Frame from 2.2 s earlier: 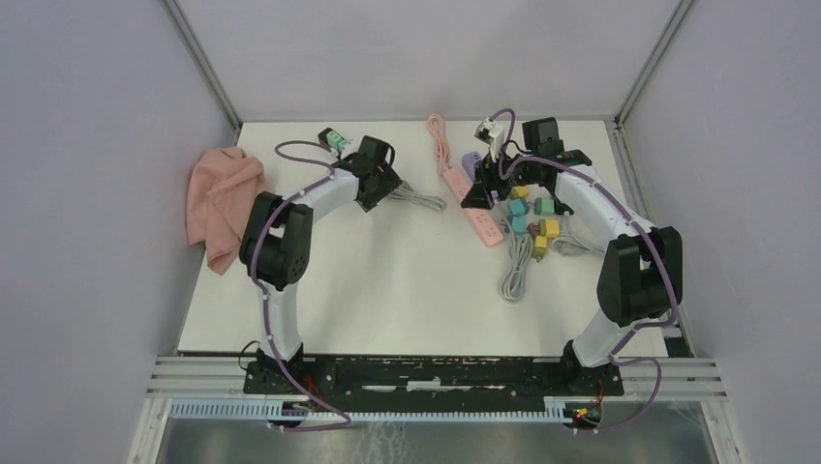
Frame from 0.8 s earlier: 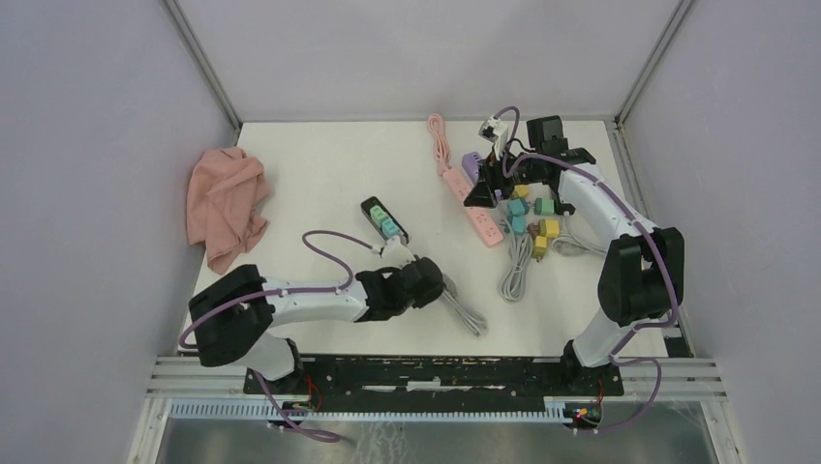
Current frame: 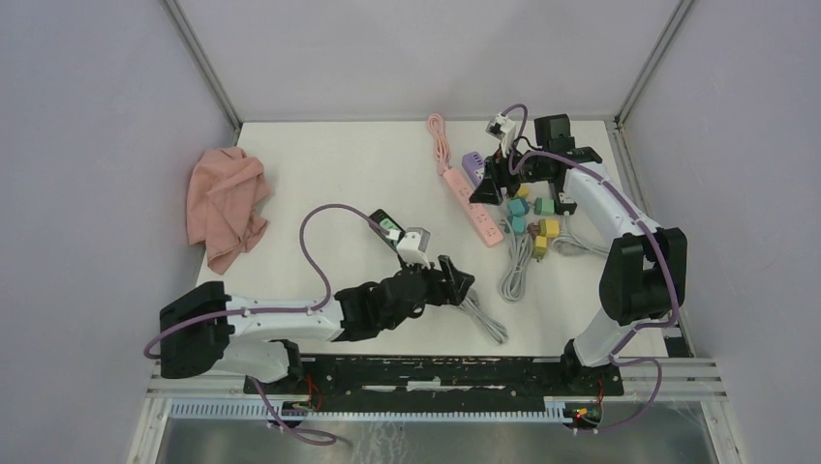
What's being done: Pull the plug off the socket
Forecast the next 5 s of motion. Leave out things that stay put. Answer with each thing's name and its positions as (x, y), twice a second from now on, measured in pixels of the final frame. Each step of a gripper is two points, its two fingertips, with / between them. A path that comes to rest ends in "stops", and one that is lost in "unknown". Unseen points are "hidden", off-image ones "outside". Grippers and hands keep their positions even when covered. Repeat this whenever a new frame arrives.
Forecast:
black power strip: (394, 236) (394, 236) (394, 236) (394, 236) (394, 236) (393, 236) (407, 248) (426, 265) (431, 278) stops
teal cube plug: hidden (402, 241) (402, 241) (402, 241) (402, 241) hidden hidden (445, 265) (452, 276) stops
green cube plug: (389, 228) (389, 228) (389, 228) (389, 228) (389, 228) hidden hidden (424, 262) (430, 275) stops
robot's left gripper: (445, 273)/(472, 276) (382, 241)/(411, 249) (348, 238)/(377, 238) (333, 250)/(363, 247) (330, 251)/(360, 248) (326, 252)/(356, 248) (327, 255)/(357, 252) (355, 263)/(380, 268) (379, 268)/(398, 283) (397, 281)/(414, 308) (401, 283)/(417, 314)
robot's right gripper: (470, 199)/(481, 186) (465, 198)/(474, 186) (427, 231)/(435, 212) (414, 248)/(424, 225) (398, 251)/(417, 228) (398, 254)/(414, 236) (412, 258)/(419, 242) (460, 287)/(456, 270) (467, 290)/(461, 268) (473, 282)/(465, 255) (474, 293)/(458, 258)

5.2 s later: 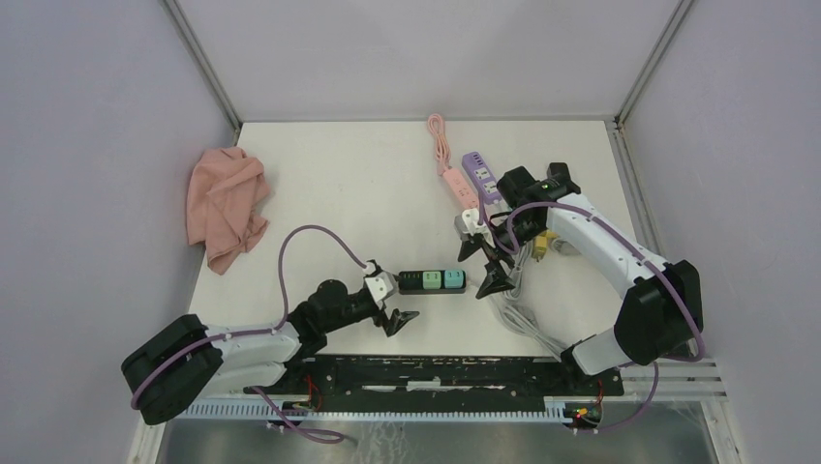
black power strip: (432, 282) (432, 282) (432, 282) (436, 290) (440, 301) stops
teal cube plug: (454, 279) (454, 279) (454, 279) (457, 285) (462, 294) stops
green cube plug: (432, 279) (432, 279) (432, 279) (436, 287) (440, 297) stops
robot's left gripper: (402, 279)/(418, 311) (398, 263)/(414, 294) (414, 264)/(420, 297) (417, 274)/(420, 294) (427, 291)/(430, 311) (424, 299)/(431, 318) stops
robot's right gripper: (475, 296)/(459, 261) (476, 295)/(459, 261) (476, 295)/(459, 260) (476, 294)/(460, 259) (475, 292)/(461, 257) (481, 297)/(467, 262) (473, 309)/(456, 276) (462, 296)/(458, 290) (461, 298)/(457, 291) (465, 300)/(460, 292) (469, 293)/(464, 285)

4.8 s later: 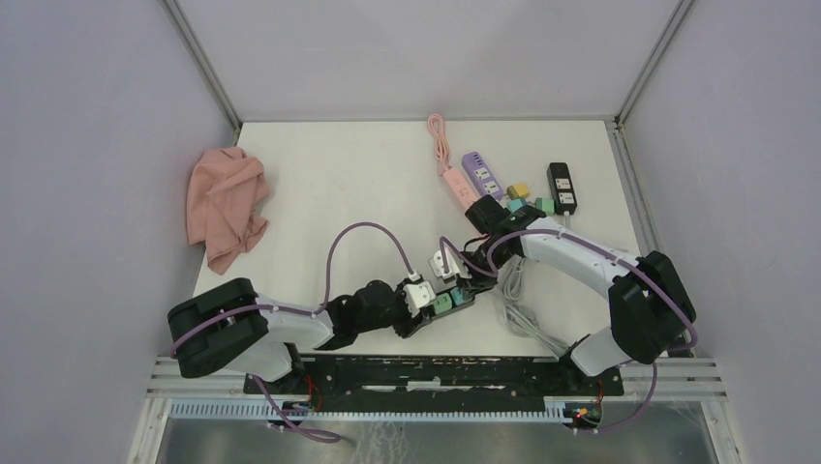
teal cube plug: (460, 296) (461, 294) (462, 294) (464, 292) (464, 293) (468, 292) (484, 269) (502, 241) (512, 239) (512, 233) (514, 228)
robot's right gripper: (463, 296)/(459, 288) (465, 299)/(460, 291) (468, 292)/(464, 284) (464, 293)/(460, 285) (468, 295)/(463, 287) (477, 286)/(473, 277) (482, 272)/(479, 263) (506, 239)/(508, 232) (513, 241)/(517, 235) (513, 232)/(518, 228) (516, 228)/(525, 222)

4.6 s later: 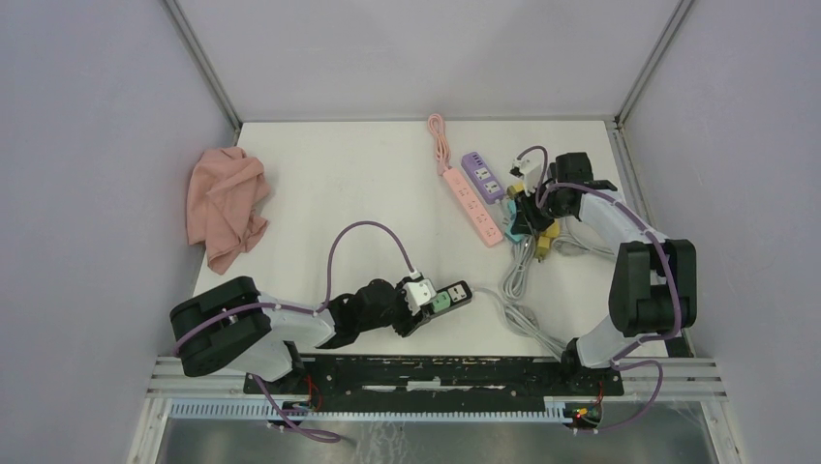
robot's right gripper: (514, 230)/(519, 225) (515, 228)/(526, 221) (514, 225)/(527, 215) (499, 235)/(510, 209) (477, 280)/(468, 243) (472, 301)/(460, 268) (465, 313)/(450, 282) (453, 313)/(442, 289) (443, 306)/(439, 298) (445, 309)/(440, 300) (447, 301)/(443, 292)

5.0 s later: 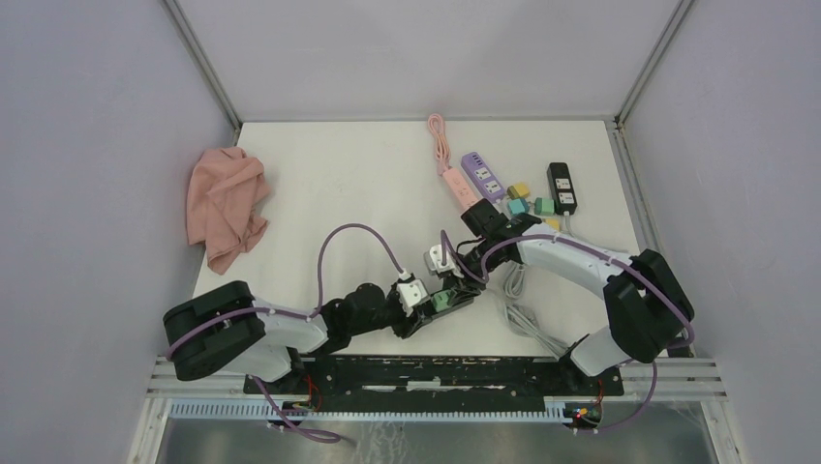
black power strip: (441, 305) (440, 308) (443, 306) (443, 304) (439, 303) (439, 302) (439, 300) (430, 288) (374, 251) (312, 230) (301, 233)
green cube plug: (440, 300) (439, 304) (441, 303) (444, 296) (436, 315) (488, 251) (526, 209) hidden hidden hidden hidden
robot's left gripper: (423, 300)/(431, 318) (421, 303)/(430, 321) (423, 302)/(432, 320) (422, 300)/(431, 318) (420, 301)/(428, 319) (419, 301)/(428, 319) (420, 297)/(429, 315) (415, 296)/(426, 312) (359, 249)/(376, 252) (307, 247)/(320, 235) (297, 247)/(314, 226)
robot's right gripper: (448, 302)/(444, 293) (443, 305)/(438, 296) (448, 306)/(443, 298) (451, 298)/(447, 289) (444, 318)/(438, 309) (487, 237)/(490, 230) (523, 211)/(532, 209) (524, 205)/(541, 201) (519, 204)/(534, 199) stops

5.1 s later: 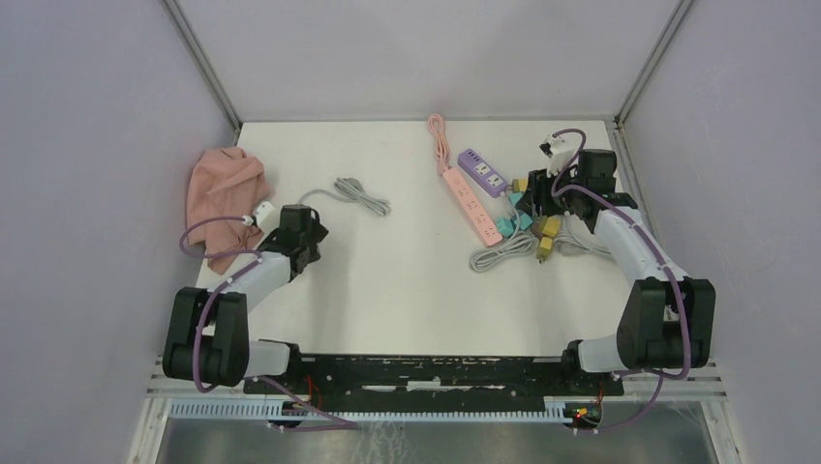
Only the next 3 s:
robot's left gripper: (294, 256)/(315, 231) (301, 235)/(323, 211) (336, 206)/(355, 202) (323, 175)/(345, 177) (307, 153)/(333, 156) stops
robot's right gripper: (517, 205)/(532, 200) (511, 211)/(523, 202) (523, 202)/(542, 183) (535, 178)/(564, 158) (543, 150)/(575, 138) (554, 136)/(591, 127) (556, 137)/(594, 127)

